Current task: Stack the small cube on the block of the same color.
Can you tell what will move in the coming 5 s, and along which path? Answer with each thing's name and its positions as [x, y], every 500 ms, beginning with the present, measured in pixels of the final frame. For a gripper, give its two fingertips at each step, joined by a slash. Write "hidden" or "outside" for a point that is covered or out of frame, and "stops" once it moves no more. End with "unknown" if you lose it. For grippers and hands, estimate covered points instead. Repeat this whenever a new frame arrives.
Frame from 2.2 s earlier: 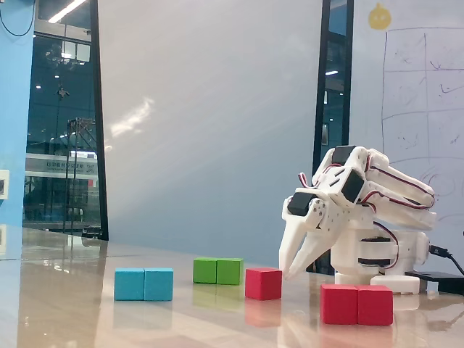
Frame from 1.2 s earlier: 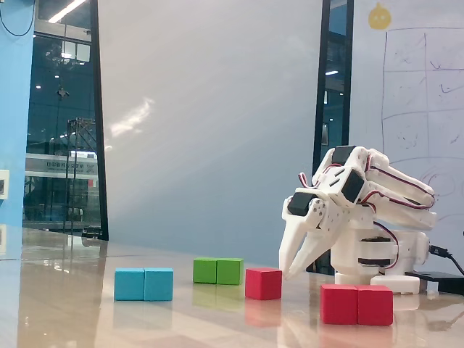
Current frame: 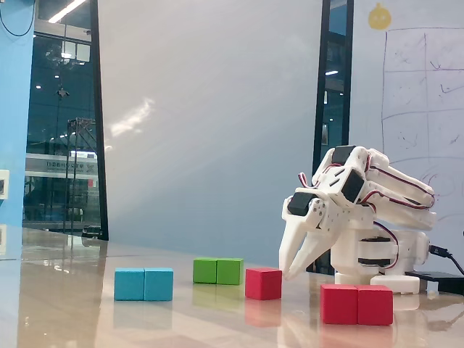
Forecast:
gripper: [287, 278]/[287, 278] [287, 278]/[287, 278] [287, 276]/[287, 276] [278, 215]/[278, 215] [279, 240]/[279, 240] [267, 242]/[267, 242] [272, 252]/[262, 248] [279, 265]/[252, 258] [278, 278]/[252, 271] [267, 283]/[239, 277] [266, 283]/[237, 276]

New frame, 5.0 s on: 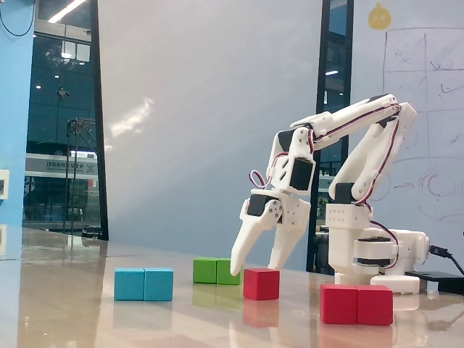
small red cube: [261, 283] [262, 283] [262, 282] [259, 237] [298, 182] [354, 188] [374, 225] [370, 248] [353, 248] [353, 261] [351, 266]
gripper: [266, 283]/[237, 276] [270, 284]/[249, 280] [270, 284]/[253, 280] [256, 238]/[241, 225] [289, 178]/[284, 157] [365, 180]/[369, 158] [371, 249]/[375, 238] [371, 254]/[375, 243] [350, 255]/[354, 245] [350, 266]/[354, 258] [350, 266]/[354, 258]

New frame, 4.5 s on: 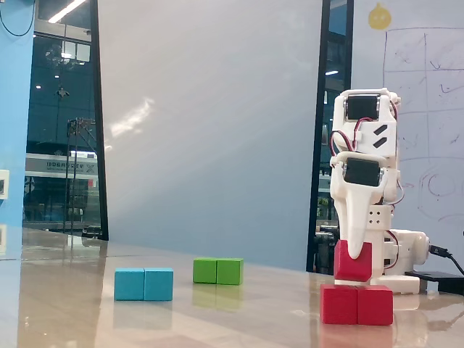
small red cube: [353, 261] [351, 266] [350, 271] stops
gripper: [350, 266]/[354, 258] [350, 266]/[354, 258] [350, 265]/[354, 255] [349, 264]/[354, 254] [350, 252]/[355, 238] [339, 226]/[342, 209] [271, 193]/[263, 171] [261, 199]/[256, 188] [268, 233]/[268, 233] [270, 251]/[270, 251] [270, 256]/[270, 256]

